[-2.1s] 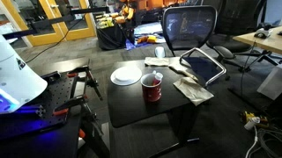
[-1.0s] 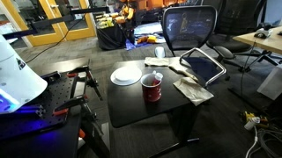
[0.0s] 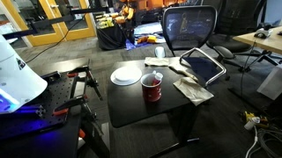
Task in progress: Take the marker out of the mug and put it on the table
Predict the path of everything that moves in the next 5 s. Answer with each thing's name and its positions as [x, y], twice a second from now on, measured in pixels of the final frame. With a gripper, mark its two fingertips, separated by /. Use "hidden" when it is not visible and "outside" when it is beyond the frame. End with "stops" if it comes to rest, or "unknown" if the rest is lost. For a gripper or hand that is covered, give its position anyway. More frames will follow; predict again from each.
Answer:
gripper: [101, 8]/[111, 7] [101, 12]/[112, 11] [104, 15]/[116, 15] [122, 31]/[132, 27] [133, 47]/[139, 40] [136, 61]/[140, 52] [143, 66]/[145, 58] [145, 68]/[148, 60] [151, 74]/[153, 64] [152, 78]/[154, 68] [153, 81]/[155, 70]

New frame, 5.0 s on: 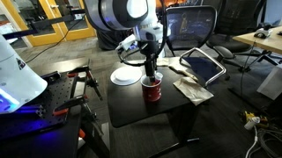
white marker with red and yellow label: [155, 84] [155, 84] [155, 85] [158, 81] [164, 66] [167, 52] [168, 40] [159, 39] [155, 42] [156, 46] [157, 49]
gripper: [153, 81]/[155, 70] [156, 83]/[157, 75] [157, 82]/[157, 78] [159, 78]/[160, 75] [166, 63]/[166, 59] [172, 44]/[172, 41] [171, 33]/[170, 30] [161, 36]/[160, 33] [158, 39]/[157, 36] [161, 45]/[160, 41] [161, 47]/[160, 44]

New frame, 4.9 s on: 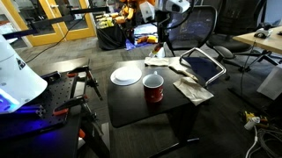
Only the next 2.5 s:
white marker with red and yellow label: [157, 48] [155, 53] [154, 59] [152, 63] [151, 68] [151, 68]
gripper: [161, 47]/[160, 43] [159, 51]/[158, 48] [156, 59]/[155, 56] [155, 63]/[153, 59] [158, 64]/[156, 55] [159, 58]/[157, 50]

